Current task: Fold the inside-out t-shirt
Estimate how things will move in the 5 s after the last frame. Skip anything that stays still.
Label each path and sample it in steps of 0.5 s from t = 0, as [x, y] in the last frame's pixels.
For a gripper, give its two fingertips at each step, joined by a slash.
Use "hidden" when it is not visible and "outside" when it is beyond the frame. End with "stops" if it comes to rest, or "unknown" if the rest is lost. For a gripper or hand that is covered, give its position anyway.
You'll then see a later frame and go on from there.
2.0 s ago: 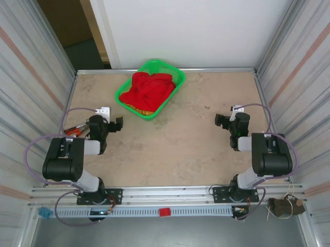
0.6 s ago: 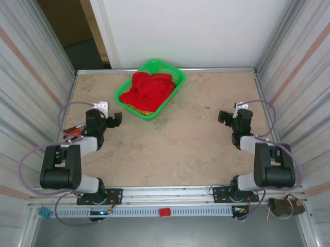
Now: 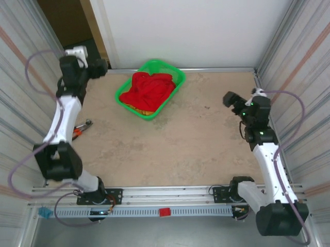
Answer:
green plastic basket: [150, 89] [150, 89] [150, 89] [150, 89] [154, 89] [165, 89] [191, 86] [205, 84] [205, 84] [212, 77] [212, 77]
red t-shirt: [148, 91] [148, 91] [148, 91] [148, 91] [153, 91] [164, 92] [191, 89] [206, 86] [206, 86] [214, 78] [214, 78]
orange garment: [144, 99] [144, 99] [144, 99] [144, 99] [149, 99] [163, 100] hidden hidden [211, 93] [220, 84] [220, 84]
robot's left gripper: [84, 65]/[103, 62] [116, 81]/[129, 78] [173, 94]/[186, 96] [138, 76]/[155, 76] [105, 82]/[121, 77] [130, 95]/[142, 90] [180, 101]/[192, 99] [164, 96]/[179, 94] [127, 96]/[144, 94] [99, 120]/[118, 116] [99, 122]/[117, 119]
robot's right gripper: [229, 94]/[244, 103] [192, 108]/[210, 110] [203, 116]/[221, 119] [198, 119]/[216, 121] [192, 119]/[210, 120] [191, 115]/[209, 116] [196, 112]/[214, 115] [190, 110]/[207, 113] [165, 99]/[181, 101] [185, 86]/[201, 89] [179, 84]/[197, 86]

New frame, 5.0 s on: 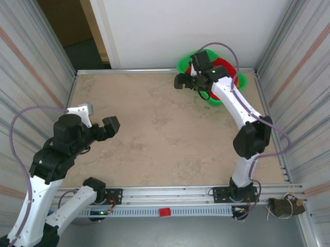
green plastic basket: [212, 77] [212, 77] [212, 77] [212, 77] [212, 77] [222, 77] [233, 77] [243, 77] stops
red t-shirt: [214, 78] [214, 78] [214, 78] [214, 78] [214, 78] [223, 78] [233, 79] [243, 79] [244, 79] [243, 79] [241, 80]
robot's left gripper: [99, 122]/[117, 119] [101, 119]/[120, 115] [107, 113]/[125, 110] [110, 111]/[128, 108] [115, 113]/[132, 109] [120, 112]/[137, 109] [121, 112]/[137, 109] [124, 111]/[140, 108] stops
robot's right gripper: [179, 84]/[196, 86] [185, 93]/[201, 95] [186, 78]/[200, 82] [179, 67]/[195, 69] [161, 84]/[176, 82] [195, 72]/[209, 77] [220, 55]/[235, 63] [229, 87]/[242, 97] [218, 68]/[231, 78] [232, 81]/[245, 89] [220, 87]/[233, 94]

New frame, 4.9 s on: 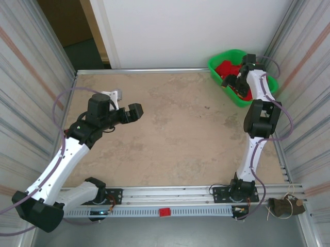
green plastic basket: [243, 78] [236, 79] stops
red t-shirt: [242, 79] [235, 82] [234, 82] [234, 82] [230, 73] [181, 107] [182, 118] [182, 119] [182, 119] [182, 119] [180, 123]
robot's left gripper: [126, 111]/[142, 109] [125, 111]/[141, 108] [126, 112]/[142, 109] [126, 112]/[141, 109] [115, 116]/[131, 114] [113, 116]/[129, 113] [118, 118]/[133, 115] [138, 119]/[151, 112] [155, 111]/[164, 101] [166, 103]/[167, 103] [146, 140]/[157, 136]
robot's right gripper: [224, 87]/[236, 94] [209, 82]/[221, 89] [238, 70]/[248, 77] [235, 82]/[235, 82] [232, 48]/[232, 48] [196, 54]/[196, 54] [182, 91]/[182, 91] [179, 99]/[179, 99] [181, 101]/[181, 101] [196, 107]/[203, 111] [197, 116]/[205, 119]

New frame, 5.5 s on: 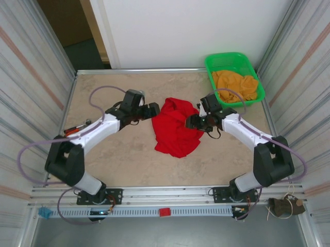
red t-shirt: [177, 127] [178, 117] [179, 107] [180, 96] [178, 111] [176, 126] [176, 128] [177, 128] [179, 126] [177, 125] [173, 127]
robot's left gripper: [145, 114]/[158, 110] [158, 115]/[161, 115] [145, 61]/[145, 61] [142, 66]/[142, 66] [142, 100]/[142, 100] [137, 126]/[142, 126] [128, 137]/[137, 134] [136, 139]/[146, 135] [150, 133]/[150, 133] [117, 120]/[127, 116] [116, 122]/[128, 117]
robot's right gripper: [188, 125]/[197, 127] [193, 127]/[193, 127] [220, 65]/[220, 65] [216, 73]/[216, 73] [201, 104]/[201, 104] [204, 119]/[214, 122] [187, 109]/[197, 111] [182, 112]/[191, 113] [194, 102]/[194, 102] [167, 94]/[167, 94] [175, 97]/[184, 98]

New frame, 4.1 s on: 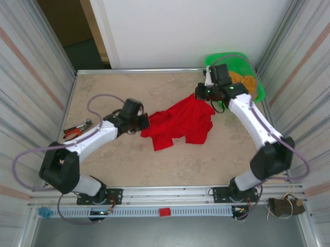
red t-shirt: [180, 122] [177, 125] [173, 128] [168, 127] [164, 126] [160, 125] [152, 126] [150, 126] [151, 126] [143, 119] [126, 124]
robot's left gripper: [147, 123]/[147, 123] [115, 124]/[126, 119] [121, 117]/[133, 112] [149, 105]/[162, 103] [152, 106]/[152, 106] [112, 92]/[112, 92] [102, 93]/[102, 93] [103, 94]/[103, 94] [103, 95]/[103, 95] [95, 73]/[95, 73] [93, 68]/[93, 68]
robot's right gripper: [196, 93]/[196, 93] [153, 103]/[155, 103] [189, 94]/[200, 96] [214, 117]/[225, 122] [212, 119]/[221, 125] [203, 119]/[211, 125] [197, 122]/[203, 126] [191, 134]/[196, 136] [188, 134]/[189, 134] [220, 85]/[220, 85] [198, 106]/[203, 111]

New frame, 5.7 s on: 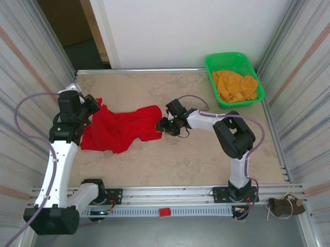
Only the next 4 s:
red t-shirt: [120, 128] [120, 128] [122, 122] [163, 94] [158, 97] [156, 85] [157, 78] [155, 100] [154, 118]
robot's left gripper: [93, 99]/[93, 99] [93, 99]/[93, 99] [90, 83]/[90, 83] [79, 49]/[79, 49] [59, 23]/[59, 23] [97, 18]/[97, 18] [80, 9]/[80, 9] [118, 133]/[118, 133] [111, 141]/[117, 137]
robot's right gripper: [157, 130]/[165, 132] [157, 129]/[160, 131] [175, 103]/[175, 103] [250, 65]/[250, 65] [256, 52]/[256, 52] [217, 46]/[217, 46] [221, 61]/[221, 61] [205, 140]/[205, 140] [212, 146]/[212, 146]

